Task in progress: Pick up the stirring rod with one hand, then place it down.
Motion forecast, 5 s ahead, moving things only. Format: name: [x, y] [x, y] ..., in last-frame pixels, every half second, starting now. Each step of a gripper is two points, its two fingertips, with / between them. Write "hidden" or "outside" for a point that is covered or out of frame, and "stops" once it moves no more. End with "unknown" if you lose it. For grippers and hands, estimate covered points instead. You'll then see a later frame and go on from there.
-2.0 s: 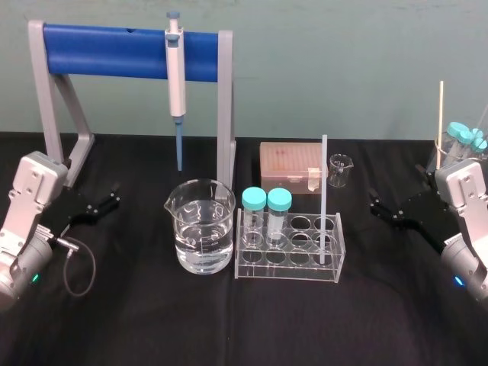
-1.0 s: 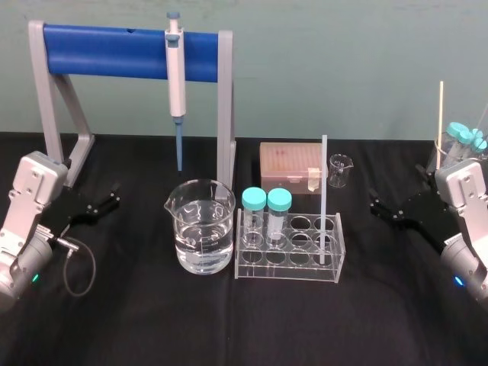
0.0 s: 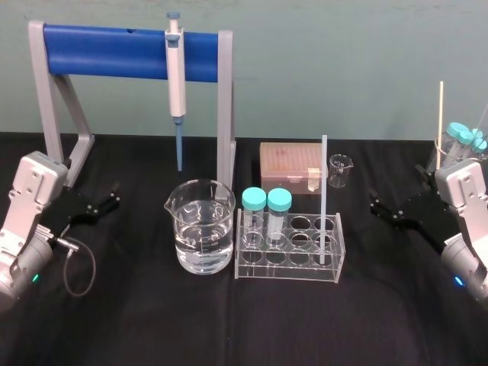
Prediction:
white translucent stirring rod: [323, 200] [323, 200] [323, 200] [323, 200] [323, 200] [323, 200] [323, 200] [323, 200] [323, 199] [325, 191] [323, 186]
robot's right gripper: [369, 189]/[412, 168] [368, 180]/[411, 162] [349, 163]/[386, 152] [314, 167]/[348, 155] [297, 165]/[330, 153] [296, 165]/[329, 152] [297, 164]/[328, 152] [305, 160]/[320, 154] [313, 159]/[316, 158] [314, 154]/[317, 152] [312, 147]/[315, 146]

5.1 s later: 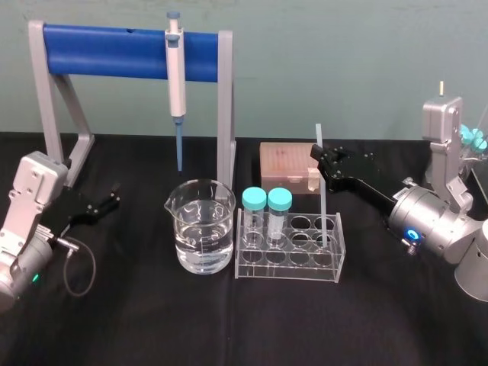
white translucent stirring rod: [323, 185] [319, 180] [334, 136] [356, 106] [361, 104] [361, 108] [361, 109] [360, 110] [359, 111] stops
robot's right gripper: [310, 147]/[314, 146] [307, 141]/[310, 139] [326, 94]/[330, 92] [355, 60]/[359, 58] [356, 63]/[360, 61] [356, 67]/[360, 65] [356, 67]/[360, 66] [355, 68]/[359, 66] [354, 68]/[358, 66] [353, 69]/[356, 67] [350, 72]/[353, 70]

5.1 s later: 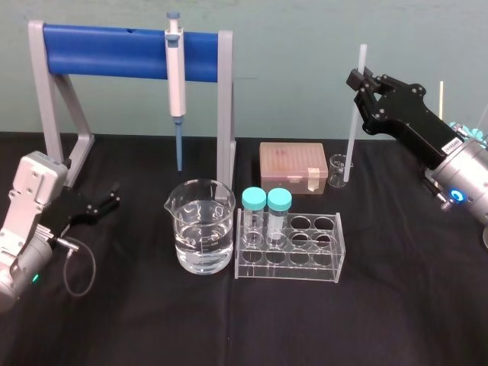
white translucent stirring rod: [355, 113] [344, 130] [332, 147] [325, 162] [323, 173] [322, 183] [321, 194] [322, 197] [322, 200] [317, 201] [309, 203]
robot's right gripper: [349, 72]/[352, 70] [328, 96]/[331, 94] [321, 113]/[324, 111] [317, 126]/[320, 124] [314, 135]/[317, 134] [314, 148]/[317, 146] [312, 158]/[315, 156] [313, 161]/[316, 160] [312, 165]/[315, 163] [306, 165]/[317, 159] [298, 168]/[323, 154]

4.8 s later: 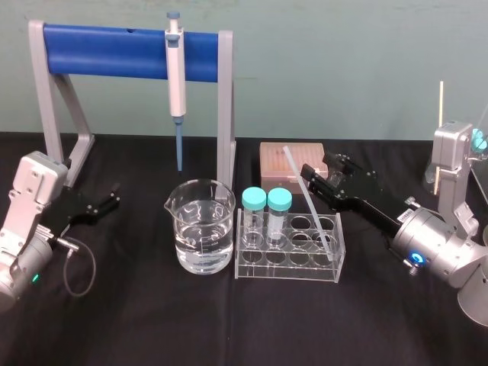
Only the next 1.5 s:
robot's right gripper: [301, 166]/[321, 156] [305, 157]/[338, 140] [362, 144]/[404, 136] [363, 159]/[404, 152]

